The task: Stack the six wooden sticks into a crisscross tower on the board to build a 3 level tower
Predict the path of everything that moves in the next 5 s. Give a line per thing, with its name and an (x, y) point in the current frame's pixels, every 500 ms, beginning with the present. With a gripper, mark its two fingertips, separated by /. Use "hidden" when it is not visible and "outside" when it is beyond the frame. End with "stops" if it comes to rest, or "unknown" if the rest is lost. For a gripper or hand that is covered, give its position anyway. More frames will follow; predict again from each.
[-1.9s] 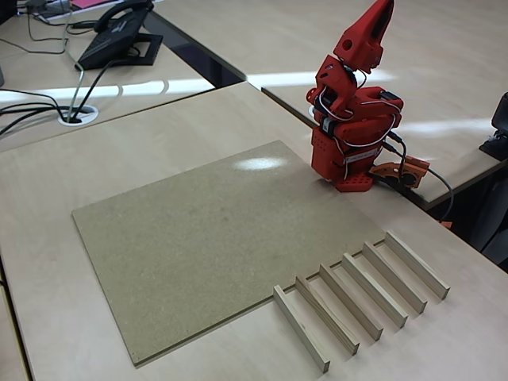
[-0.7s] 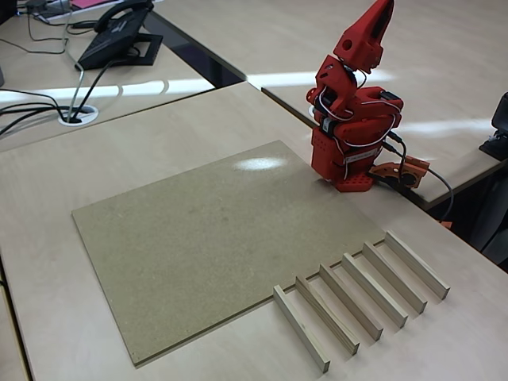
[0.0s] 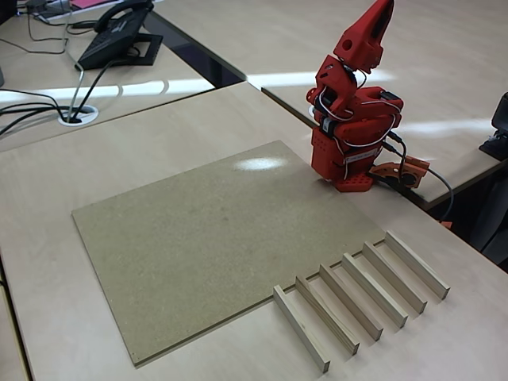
gripper: outside outside outside outside outside outside (491, 223)/(486, 226) (447, 245)/(433, 251) (426, 251)/(411, 257) (428, 253)/(413, 259) (428, 260)/(414, 266)

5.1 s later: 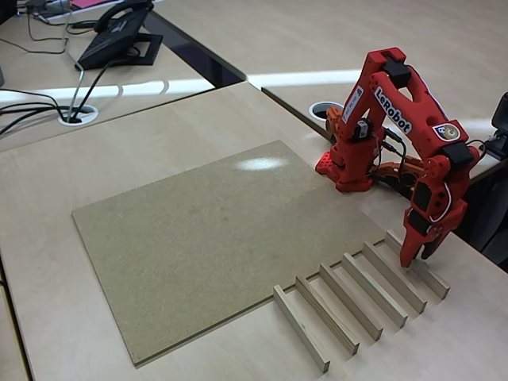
wooden stick: (418, 265) (421, 260) (401, 237) (312, 223) (236, 227) (218, 229) (211, 228) stops
gripper: (426, 260)/(413, 266) (424, 267)/(423, 268) (416, 235)/(415, 235) (306, 226)/(306, 226) (237, 230)/(236, 230) (219, 228)/(218, 228) (211, 229)/(211, 230) (218, 230)/(198, 238) (225, 208)/(198, 216) (317, 221)/(292, 229) (384, 232)/(362, 240)

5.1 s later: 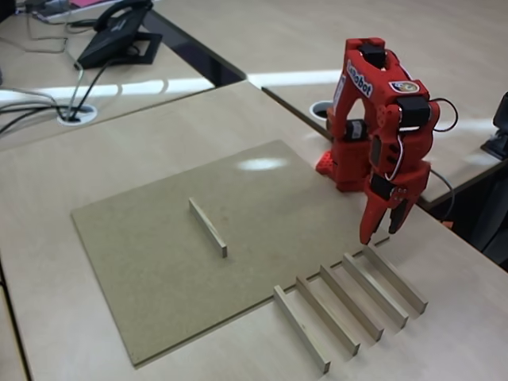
wooden stick: (395, 278) (395, 278) (395, 278) (395, 278) (395, 277) (397, 276) (373, 263) (310, 228) (263, 204) (257, 207) (256, 209)
gripper: (391, 235)/(369, 243) (409, 256)/(389, 266) (407, 265)/(388, 275) (404, 273)/(385, 282) (404, 277)/(391, 284) (404, 281)/(403, 282) (407, 269)/(406, 269) (316, 231)/(316, 231) (268, 206)/(268, 206) (263, 210)/(262, 211) (258, 209)/(257, 209)

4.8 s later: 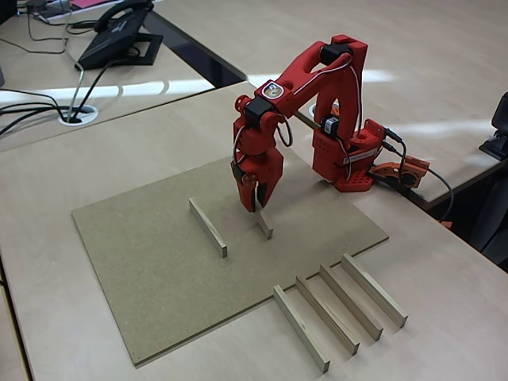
gripper: (259, 209)/(258, 209) (259, 212)/(258, 212) (263, 214)/(262, 214) (267, 216)/(252, 221) (264, 201)/(243, 207) (330, 222)/(311, 229) (382, 256)/(362, 265) (386, 275)/(366, 284) (387, 286)/(368, 294) (386, 289)/(370, 296) (381, 293)/(380, 294)

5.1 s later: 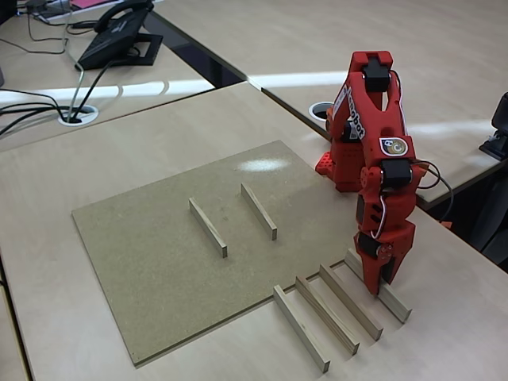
wooden stick: (378, 286) (326, 224) (278, 176) (248, 183) (225, 190) (228, 194) (223, 192) (222, 188) (222, 192) stops
gripper: (381, 291)/(380, 292) (355, 236)/(353, 236) (270, 181)/(269, 181) (222, 200)/(222, 200) (225, 195)/(225, 194) (230, 205)/(229, 205) (219, 199)/(218, 199) (220, 192)/(219, 192) (216, 200)/(215, 199) (221, 203)/(220, 202) (222, 204)/(219, 201)

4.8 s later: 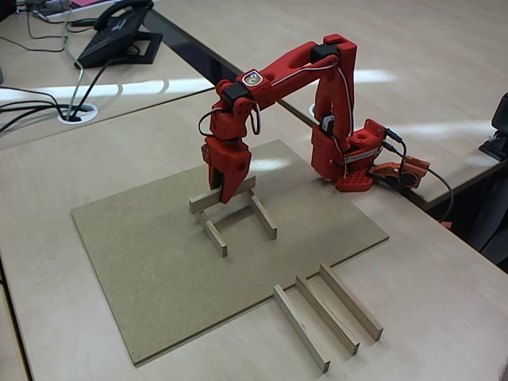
gripper: (221, 203)/(218, 200) (219, 203)/(216, 199) (218, 204)/(212, 199) (216, 207)/(206, 200) (207, 210)/(194, 201) (201, 203)/(186, 193) (296, 226)/(280, 223) (350, 265)/(333, 269) (363, 284)/(342, 289) (363, 297)/(342, 302) (365, 307)/(357, 308)

